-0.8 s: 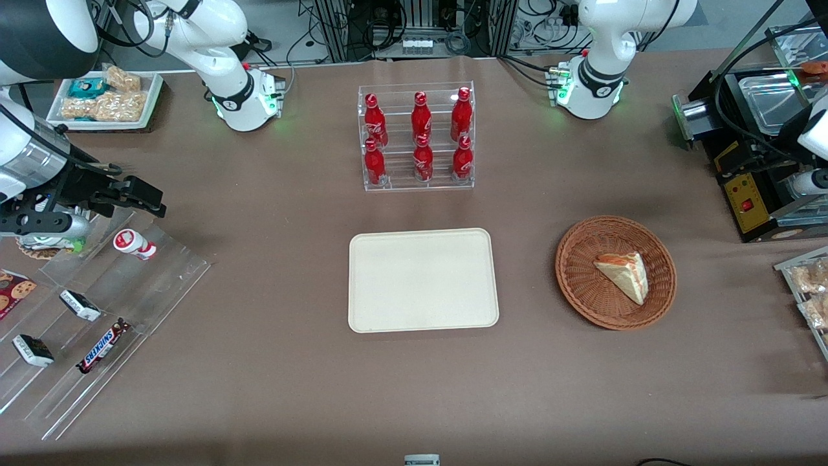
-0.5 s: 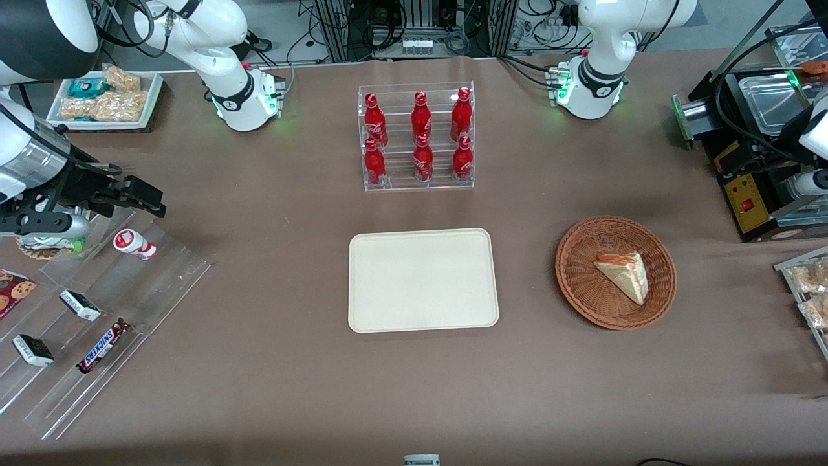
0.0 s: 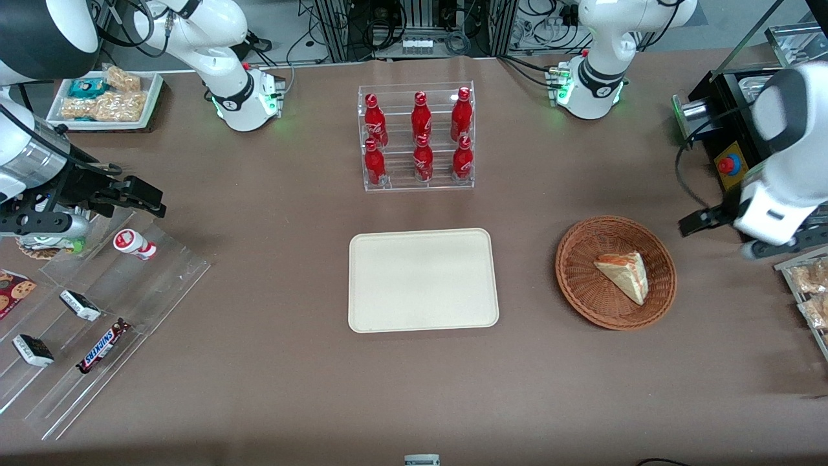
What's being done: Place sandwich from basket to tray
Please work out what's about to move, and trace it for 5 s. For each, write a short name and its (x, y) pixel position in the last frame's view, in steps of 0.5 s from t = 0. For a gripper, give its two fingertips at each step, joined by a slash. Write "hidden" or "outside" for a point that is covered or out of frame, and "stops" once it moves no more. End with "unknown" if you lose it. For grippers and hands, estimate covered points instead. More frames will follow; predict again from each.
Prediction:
triangular sandwich: (625, 274) (625, 274) (622, 274) (556, 269) (490, 263) (444, 265) (428, 276) stops
right gripper: (748, 254)/(766, 250) (711, 280)/(725, 272) (667, 293)/(681, 284) (581, 283)/(596, 276) (494, 272)/(512, 268) (435, 268)/(454, 266) (418, 276)/(439, 274) (576, 261)/(596, 259) (734, 247)/(754, 243) (762, 232)/(781, 231) (746, 236)/(766, 235)

